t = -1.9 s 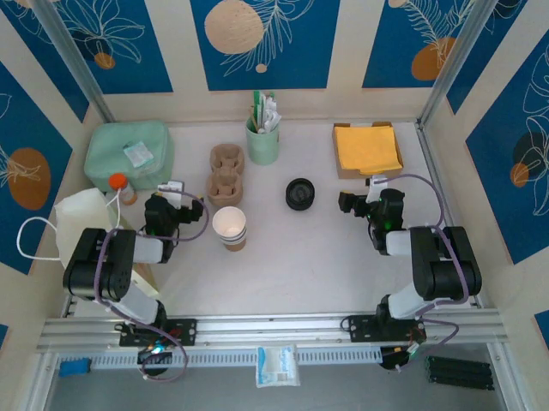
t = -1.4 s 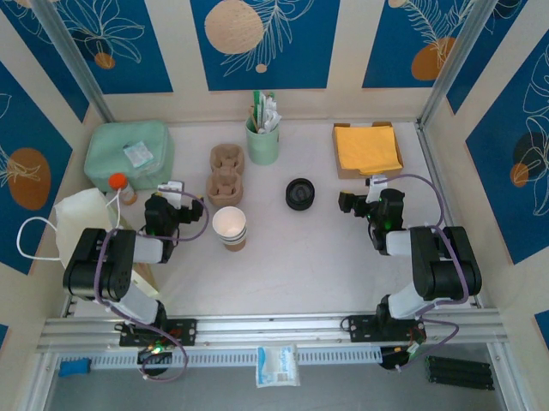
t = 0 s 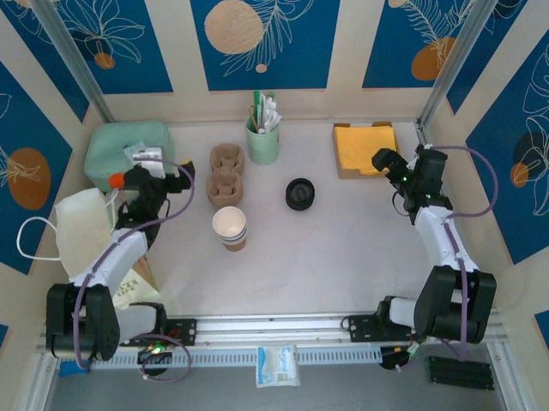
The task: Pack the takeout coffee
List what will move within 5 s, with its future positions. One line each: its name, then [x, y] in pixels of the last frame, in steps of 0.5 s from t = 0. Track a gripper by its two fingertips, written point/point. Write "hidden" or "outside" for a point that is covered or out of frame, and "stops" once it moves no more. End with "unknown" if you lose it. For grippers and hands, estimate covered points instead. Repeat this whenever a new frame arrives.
black paper cup: [230, 225] [230, 225] [230, 225] [230, 225] [230, 225] [230, 225] [230, 225] [228, 224] [225, 218] [223, 213] [224, 201]
robot's left gripper: [154, 162]/[185, 161] [187, 143]/[218, 148] [203, 175]/[234, 183] [193, 196]/[224, 202] [186, 199]/[219, 205] [178, 203]/[212, 206] [176, 203]/[210, 207] [176, 203]/[209, 207] [175, 203]/[209, 206] [175, 203]/[209, 206] [172, 198]/[206, 200]
robot's right gripper: [380, 157]/[400, 175] [327, 159]/[350, 168] [286, 195]/[309, 194] [264, 212]/[286, 208] [253, 212]/[271, 207] [243, 215]/[255, 211] [239, 215]/[248, 212] [243, 215]/[243, 215] [240, 209]/[240, 209] [238, 201]/[238, 201] [238, 190]/[238, 190]

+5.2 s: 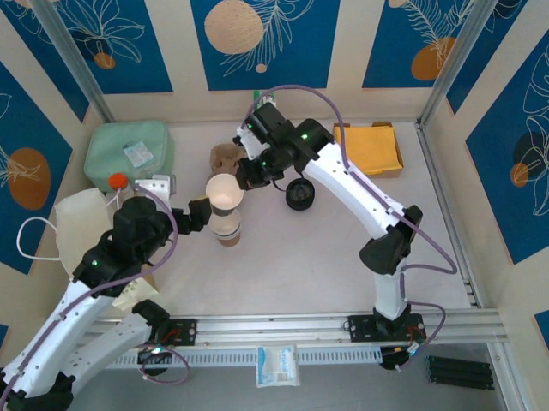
black paper cup: [224, 194] [255, 189] [277, 208] [280, 217] [283, 224] stops
robot's left gripper: [171, 195]/[205, 198] [187, 181]/[219, 185] [218, 179]/[250, 188] [231, 186]/[263, 196] [234, 193]/[266, 203] [236, 194]/[268, 204] [238, 196]/[270, 205] stops
robot's right gripper: [242, 184]/[243, 184] [274, 181]/[274, 181] [294, 201]/[295, 201] [297, 212]/[297, 212] [299, 216]/[300, 216] [300, 220]/[302, 220] [298, 217]/[311, 216] [318, 190]/[331, 192] [316, 186]/[327, 188] [312, 184]/[322, 186] [309, 186]/[319, 187]

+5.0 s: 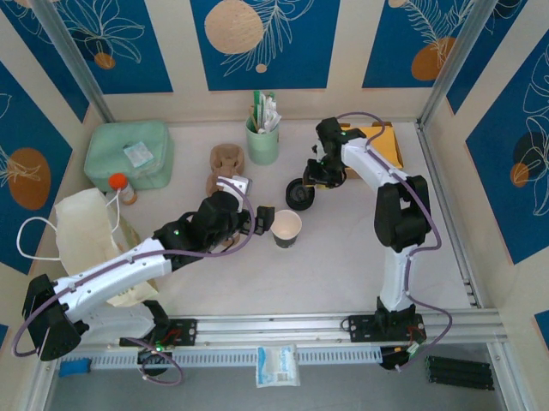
black plastic lid: [300, 193] [298, 192] [299, 187] [298, 174] [297, 162] [295, 151] [288, 148] stops
robot's left gripper: [238, 199]/[269, 207] [238, 199]/[269, 208] [238, 199]/[269, 208] [239, 200]/[270, 209] [243, 194]/[274, 200] [250, 160]/[268, 152] [270, 150]/[276, 136] [276, 149]/[279, 134] [278, 145]/[280, 132] stops
robot's right gripper: [309, 186]/[319, 187] [310, 189]/[315, 190] [313, 189]/[313, 189] [315, 185]/[315, 185] [317, 167]/[317, 167] [300, 160]/[301, 160] [291, 156]/[291, 156] [287, 156]/[287, 157] stops

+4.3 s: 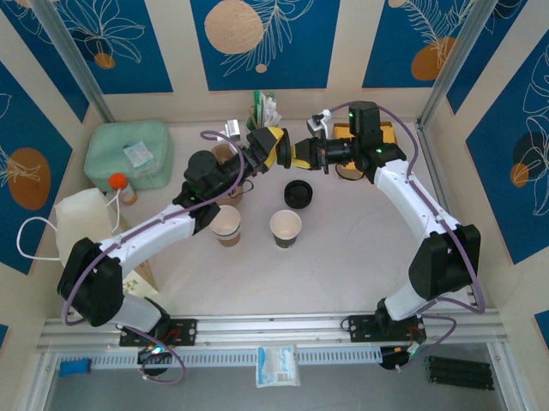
black plastic lid: [284, 148] [285, 149] [286, 149] [287, 150] [285, 152] [277, 179] [270, 192] [269, 185] [267, 178] stops
robot's left gripper: [280, 146]/[281, 132] [281, 144]/[282, 132] [281, 142]/[281, 132] [281, 142]/[281, 133] [281, 144]/[282, 134] [277, 150]/[283, 140] [278, 152]/[284, 142] [271, 157]/[281, 147] [246, 163]/[266, 155] [223, 169]/[247, 161] [216, 171]/[240, 161]
robot's right gripper: [285, 157]/[285, 158] [285, 157]/[285, 158] [285, 158]/[285, 158] [284, 158]/[285, 158] [285, 159]/[285, 159] [286, 160]/[286, 160] [286, 161]/[286, 161] [288, 164]/[292, 168] [288, 165]/[296, 167] [269, 168]/[279, 168] [276, 176]/[285, 175]

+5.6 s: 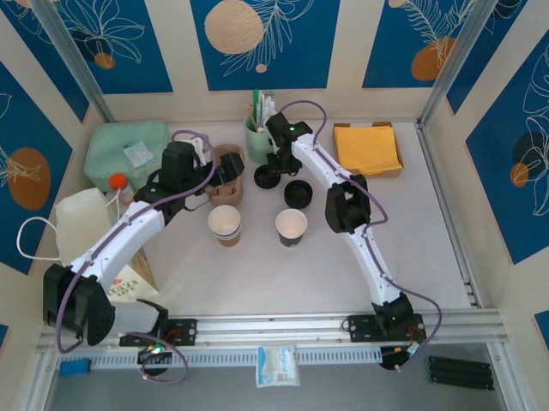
black plastic lid: [267, 176] [268, 176] [269, 176] [272, 154] [293, 149] [292, 171] stops
robot's left gripper: [216, 170]/[240, 161] [216, 171]/[240, 161] [217, 170]/[240, 161] [224, 160]/[243, 148] [263, 155]/[273, 140] [269, 175]/[274, 156] [278, 173]/[279, 154] [282, 174]/[282, 156] [282, 174]/[283, 158] stops
robot's right gripper: [276, 174]/[285, 172] [278, 175]/[280, 175] [282, 176]/[282, 176] [281, 155]/[281, 155] [298, 158]/[298, 158] [294, 176]/[294, 176] [286, 177]/[286, 177] stops

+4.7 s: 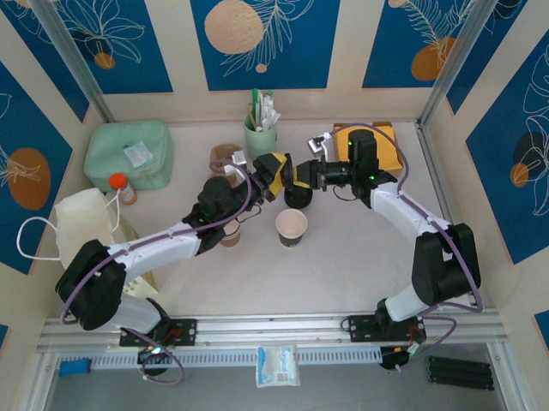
black plastic lid: [287, 171] [288, 173] [289, 175] [290, 177] [292, 199] [293, 213] [293, 217] [292, 220] stops
robot's left gripper: [284, 175]/[285, 159] [285, 173]/[285, 160] [283, 179]/[288, 167] [279, 174]/[299, 173] [281, 200]/[303, 209] [284, 207]/[306, 217] [285, 209]/[306, 220] [285, 212]/[306, 223] [283, 211]/[308, 223] [284, 210]/[310, 224] [285, 204]/[314, 217]
robot's right gripper: [286, 177]/[286, 177] [287, 177]/[287, 177] [297, 169]/[300, 175] [318, 184]/[327, 188] [319, 215]/[331, 218] [322, 229]/[335, 232] stops

